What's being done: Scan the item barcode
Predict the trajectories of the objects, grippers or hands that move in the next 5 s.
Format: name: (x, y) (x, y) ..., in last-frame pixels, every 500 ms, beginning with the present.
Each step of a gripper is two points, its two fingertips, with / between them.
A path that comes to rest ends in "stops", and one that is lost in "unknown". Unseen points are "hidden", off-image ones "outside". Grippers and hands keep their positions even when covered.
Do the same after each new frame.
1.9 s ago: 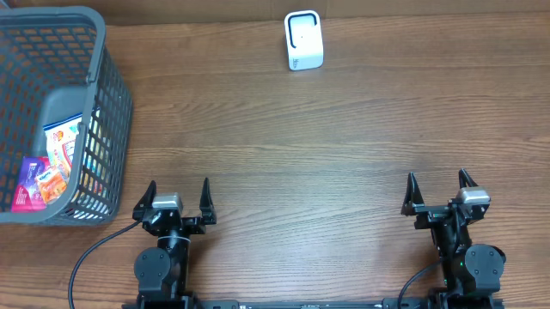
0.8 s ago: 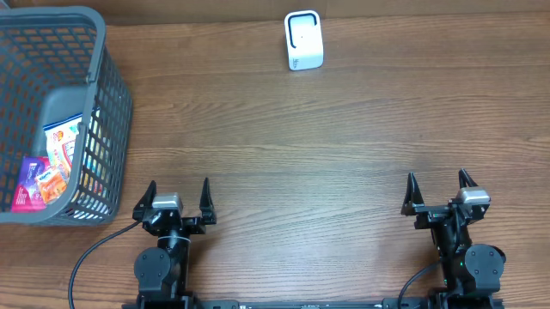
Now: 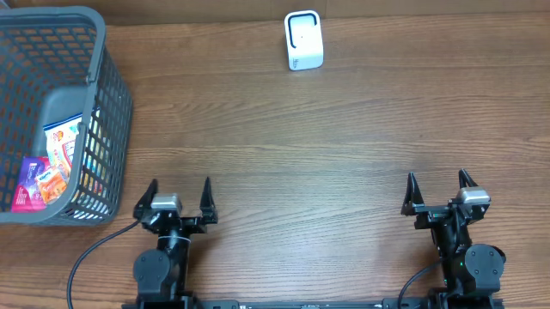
robot's left gripper: (159, 180)/(204, 179) (212, 176)/(239, 206) (143, 171)/(196, 184) (111, 108)/(170, 96) outside/(5, 69) (0, 140)/(40, 103) (49, 155)/(84, 128) (68, 158)/(90, 143) (57, 163)/(94, 138) (36, 168)/(77, 132) (69, 187)/(69, 187)

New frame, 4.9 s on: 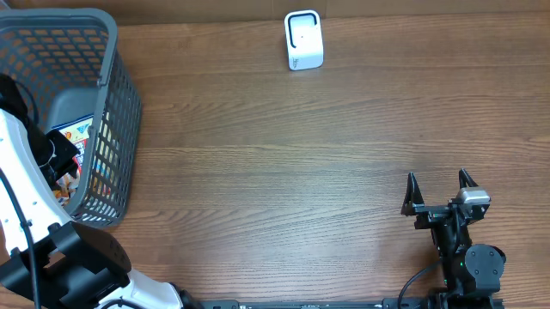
grey plastic basket: (66, 118) (67, 122) (69, 126) (68, 129) (68, 131) stops
yellow snack bag: (82, 158) (84, 161) (86, 165) (86, 167) (86, 169) (87, 171) (87, 171) (87, 171) (84, 165) (75, 147) (81, 97)
pink and purple Carefree pack: hidden hidden (52, 190) hidden hidden hidden hidden (54, 203) stops
small orange tissue pack: (60, 189) (58, 192) (55, 196) hidden hidden hidden hidden hidden hidden hidden (35, 180)
robot's left gripper: (63, 187)/(71, 179) (56, 190)/(57, 190) (40, 223)/(40, 223) (55, 218)/(55, 218) (72, 209)/(72, 209) (74, 206)/(75, 203) (23, 172)/(49, 127) (66, 177)/(97, 144) (93, 170)/(93, 170) (56, 135)/(56, 135) (78, 72)/(78, 72)

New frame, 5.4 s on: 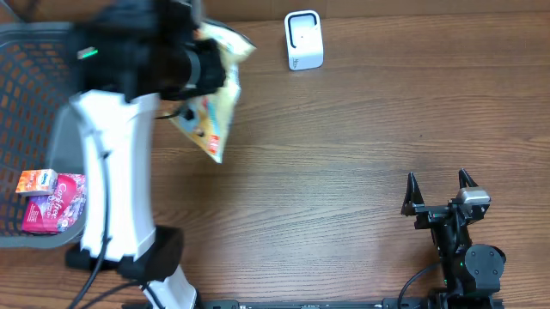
yellow snack bag: (206, 88) (278, 129) (317, 161) stops
white tube with gold cap: hidden (112, 174) (112, 174) (112, 174) (112, 174) (112, 174) (112, 174) (112, 174) (110, 174) (66, 117) (82, 142)
pink and purple Carefree pack: (54, 203) (54, 203) (54, 203) (54, 203) (54, 203) (54, 203) (54, 203) hidden hidden (71, 202) (73, 203)
small orange tissue pack: (36, 182) (36, 182) (36, 182) (36, 182) (36, 182) (36, 182) hidden (36, 182) (36, 182) (45, 185) (46, 189)
robot's left gripper: (221, 79)/(221, 79) (286, 119)/(286, 119) (307, 141)/(322, 140) (255, 81)/(300, 70) (78, 73)/(128, 40) (12, 159)/(44, 112) (58, 165)/(85, 139) (96, 185)/(120, 166) (109, 174)/(110, 174) (53, 111)/(53, 111) (37, 91)/(39, 90)

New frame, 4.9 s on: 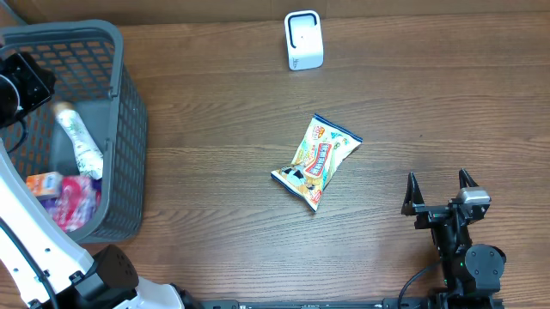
white tube with gold cap: (81, 142) (82, 142) (82, 142) (84, 142) (80, 130) (102, 105) (221, 101) (268, 137) (286, 150) stops
robot's left gripper: (49, 79)/(49, 79) (50, 140)/(79, 113) (62, 161)/(92, 131) (88, 149)/(104, 136) (98, 149)/(99, 149) (51, 88)/(51, 87) (220, 105)/(221, 105) (269, 133)/(269, 133) (282, 161)/(295, 161) (260, 95)/(284, 93) (125, 67)/(171, 50)

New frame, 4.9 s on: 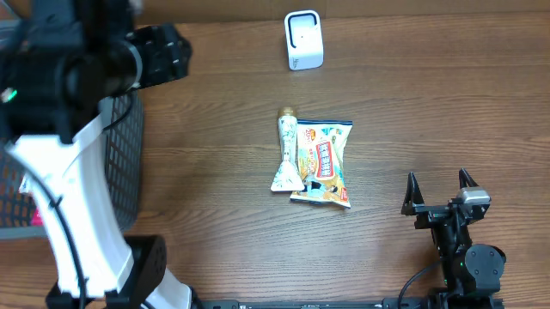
pink and purple Carefree pack: (64, 197) (64, 197) (64, 197) (64, 197) (66, 199) (66, 192) (89, 136) (174, 74) (296, 146) (311, 151) (311, 151)
robot's left gripper: (144, 64)/(184, 51) (14, 112)/(59, 72) (32, 162)/(63, 126) (58, 184)/(77, 152) (81, 203)/(96, 173) (79, 191)/(80, 190) (48, 121)/(48, 120) (208, 76)/(208, 76) (315, 143)/(316, 143) (293, 112)/(319, 110) (149, 60)/(189, 38)

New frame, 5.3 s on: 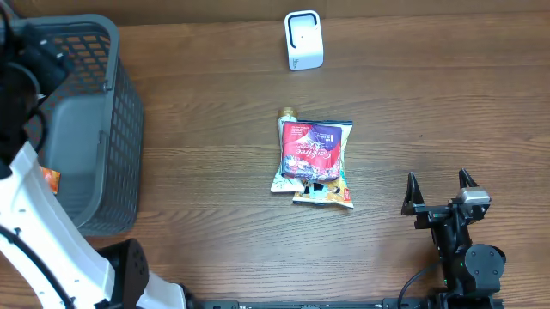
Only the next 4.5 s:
robot's left gripper: (8, 100)/(46, 58) (18, 154)/(39, 117) (43, 176)/(58, 141) (41, 188)/(56, 152) (40, 193)/(54, 163) (33, 198)/(45, 168) (39, 183)/(39, 183) (23, 191)/(35, 161) (38, 197)/(52, 165) (40, 180)/(40, 180)

